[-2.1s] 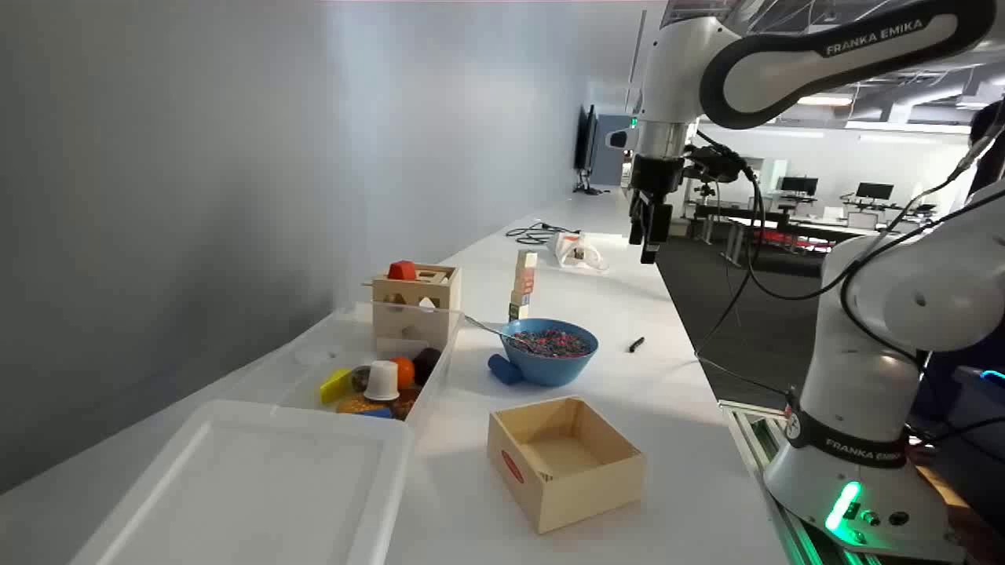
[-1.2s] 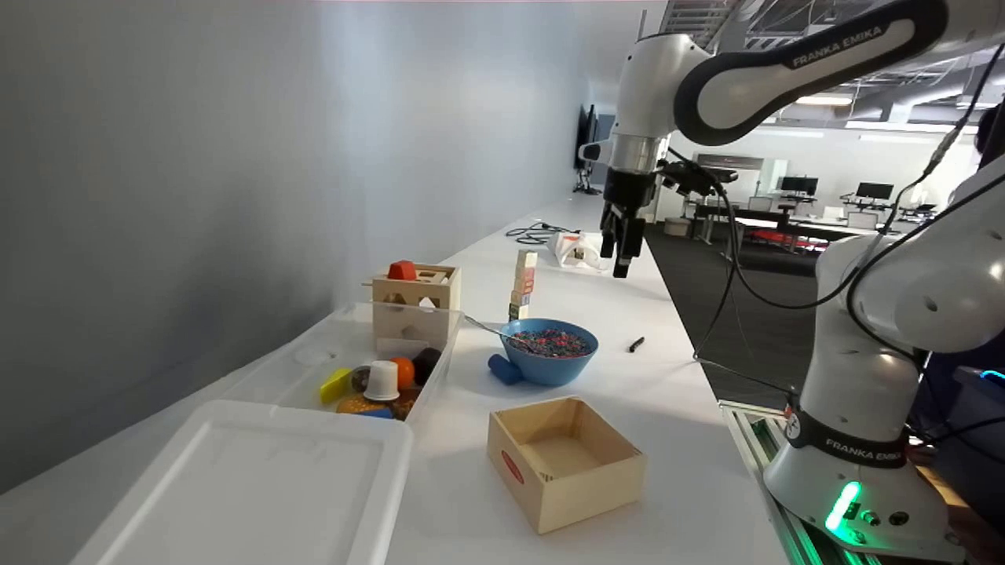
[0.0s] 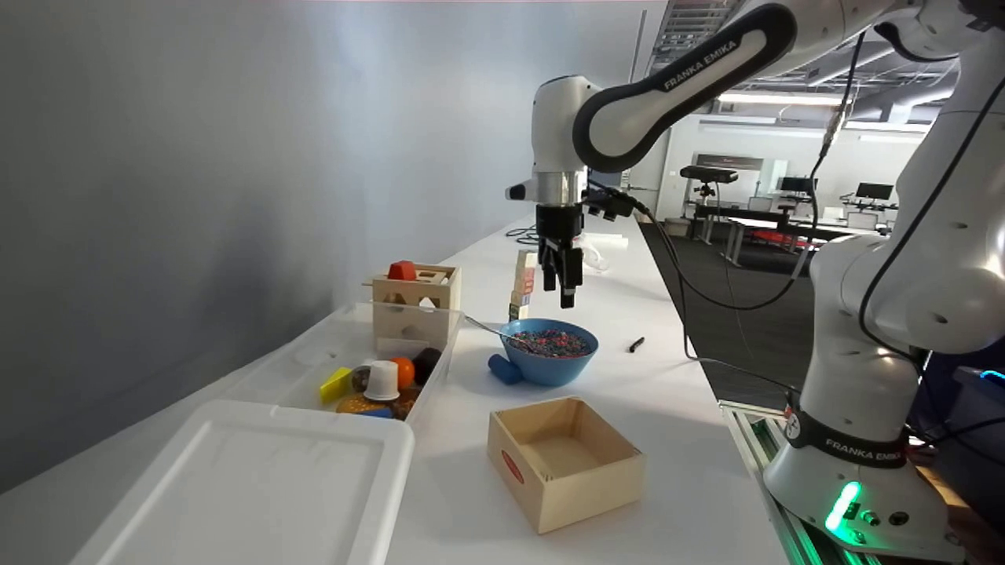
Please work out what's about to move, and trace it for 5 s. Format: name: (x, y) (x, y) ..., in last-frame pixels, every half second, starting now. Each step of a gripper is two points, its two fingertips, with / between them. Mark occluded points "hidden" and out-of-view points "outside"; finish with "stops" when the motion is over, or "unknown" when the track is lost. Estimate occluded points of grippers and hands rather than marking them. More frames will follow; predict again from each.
metal spoon: (510, 336) (510, 336) (510, 336) (510, 336) (510, 335) (509, 334) (521, 329) (536, 323) (546, 319) (542, 315) (541, 311)
blue cylinder block: (504, 369) (504, 369) (504, 369) (502, 369) (499, 369) (496, 370) (489, 373) (473, 376) (465, 378) stops
gripper: (551, 289)/(567, 305) (535, 298)/(548, 315) (526, 312)/(539, 330) (517, 336)/(527, 353) (511, 336)/(514, 345) (510, 341)/(511, 343) (523, 331)/(522, 334) (538, 323)/(536, 326) (547, 314)/(544, 316) (533, 300)/(529, 302) (532, 301)/(528, 303)

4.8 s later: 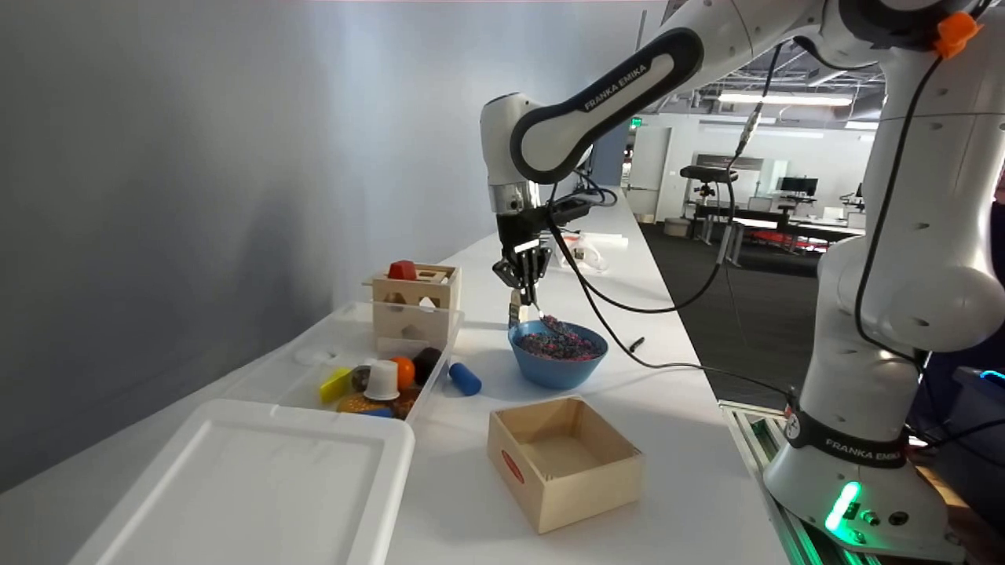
metal spoon: (540, 312) (543, 308) (546, 304) (542, 301) (540, 317) (548, 327) (543, 331) (541, 344) (543, 366) (504, 401) (467, 429)
open wooden box: (564, 461) (564, 461) (564, 461) (564, 461) (564, 461) (564, 461) (564, 461) (564, 461) (564, 461) (556, 461) (521, 458)
white plastic lid: (261, 499) (261, 499) (261, 499) (261, 499) (261, 499) (261, 499) (261, 499) (261, 499) (261, 499) (255, 499) (230, 499)
gripper: (531, 301)/(527, 303) (538, 300)/(534, 302) (539, 295)/(535, 298) (533, 292)/(529, 295) (529, 305)/(525, 308) (538, 318)/(534, 322) (536, 323)/(532, 326) (533, 334)/(528, 338) (526, 353)/(522, 357) (488, 380)/(482, 384) (438, 394)/(431, 398)

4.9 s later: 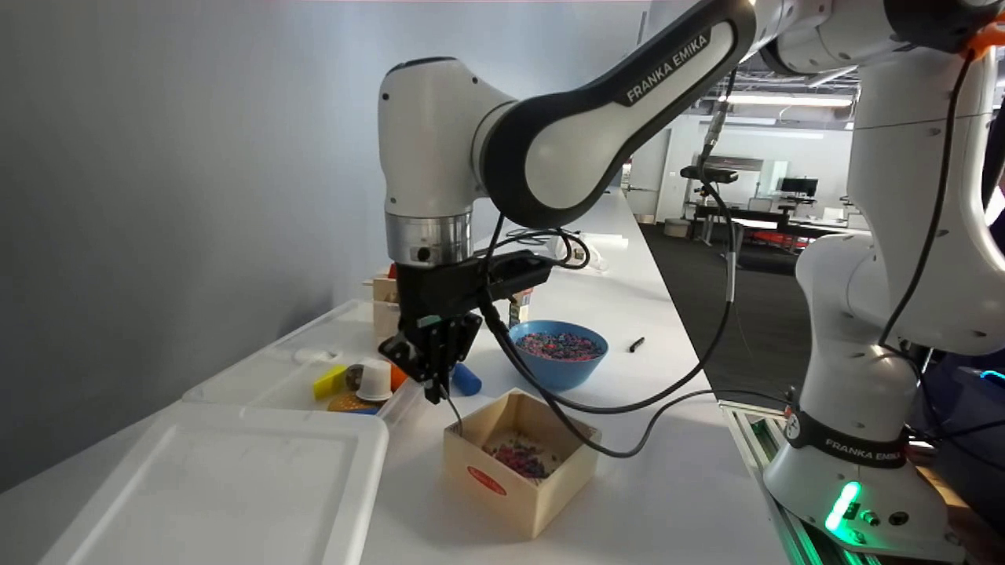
metal spoon: (465, 430) (483, 422) (501, 414) (529, 379) (543, 382) (546, 391) stops
open wooden box: (521, 458) (521, 458) (520, 458) (526, 435) (534, 425) stops
gripper: (440, 393)/(434, 397) (446, 395)/(440, 399) (482, 369)/(477, 373) (515, 330)/(510, 333) (536, 323)/(524, 329) (545, 315)/(506, 332) (553, 320)/(502, 338) (555, 332)/(501, 343) (562, 343)/(506, 344) stops

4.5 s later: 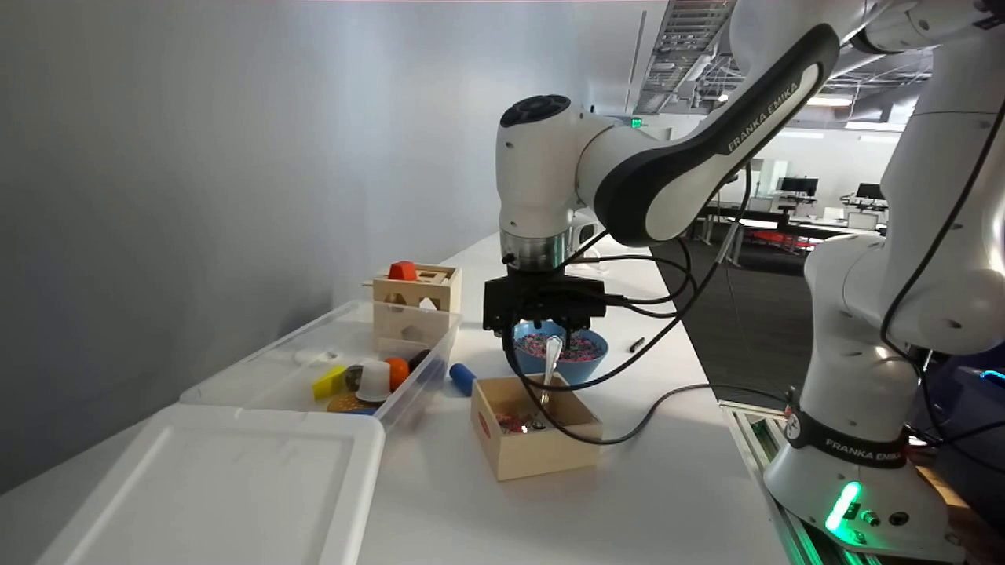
metal spoon: (546, 391) (546, 391) (546, 391) (547, 391) (550, 389) (546, 385) (537, 356) (549, 326) (575, 303) (590, 297) (580, 302)
gripper: (562, 344)/(506, 343) (561, 345)/(505, 344) (573, 349)/(518, 348) (584, 354)/(534, 353) (569, 348)/(548, 346) (566, 340)/(550, 338) (561, 308)/(545, 304) (568, 287)/(553, 283) (598, 265)/(584, 262) (613, 255)/(600, 253) (603, 256)/(590, 253)

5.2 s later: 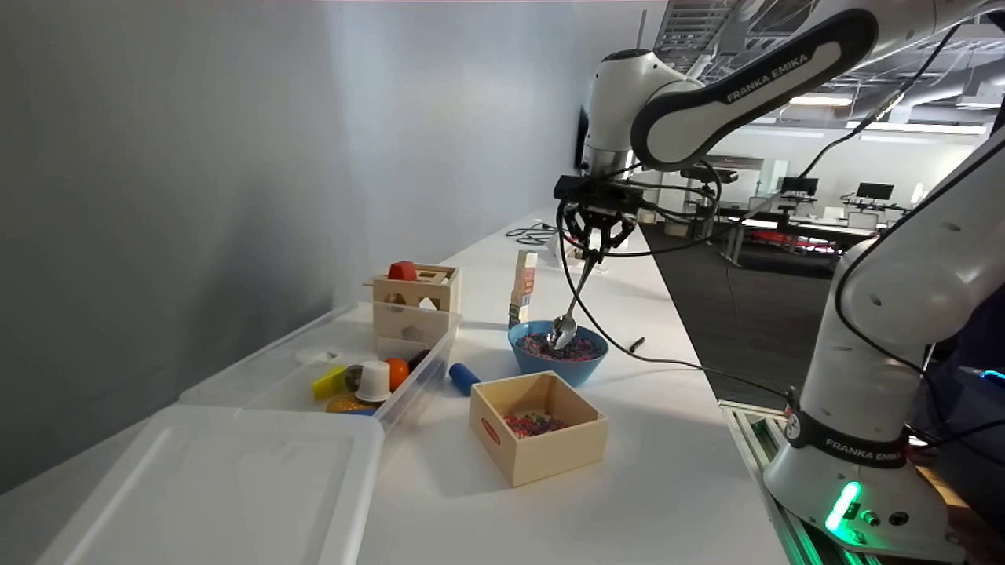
metal spoon: (573, 304) (567, 315) (560, 325) (554, 334) stops
gripper: (598, 259)/(585, 256) (593, 277)/(580, 274) (580, 302)/(567, 298) (579, 305)/(567, 301) (577, 306)/(565, 302) (573, 306)/(561, 301) (578, 305)/(557, 297) (589, 303)/(550, 289) (591, 301)/(554, 286) (595, 306)/(554, 295) (581, 302)/(541, 294)

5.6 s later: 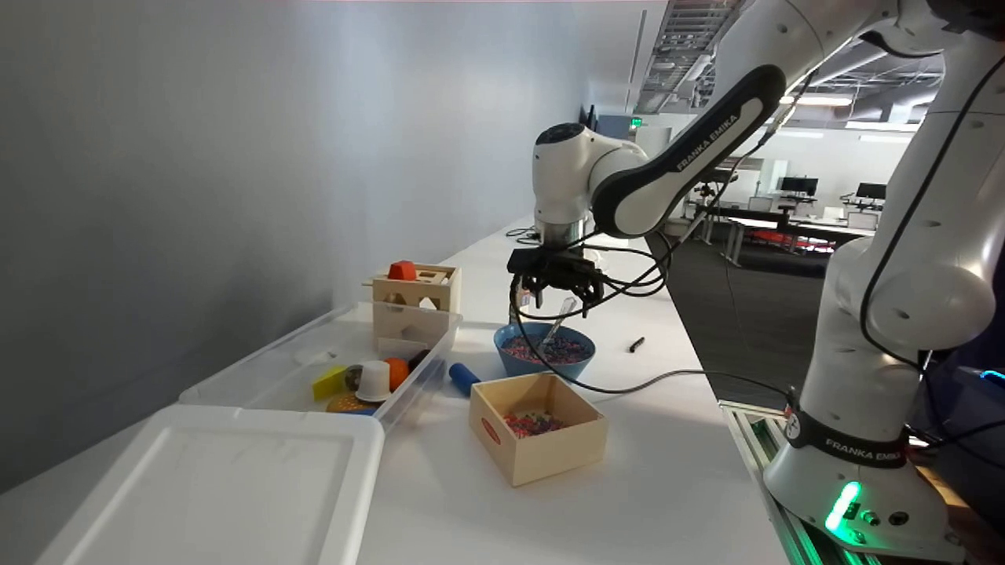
gripper: (582, 313)/(540, 304) (577, 319)/(546, 310) (566, 314)/(557, 311) (568, 311)/(559, 308) (574, 317)/(565, 314) (565, 311)/(557, 307) (556, 300)/(547, 296) (563, 300)/(552, 296) (580, 299)/(548, 288) (587, 309)/(547, 296) (586, 319)/(552, 308)

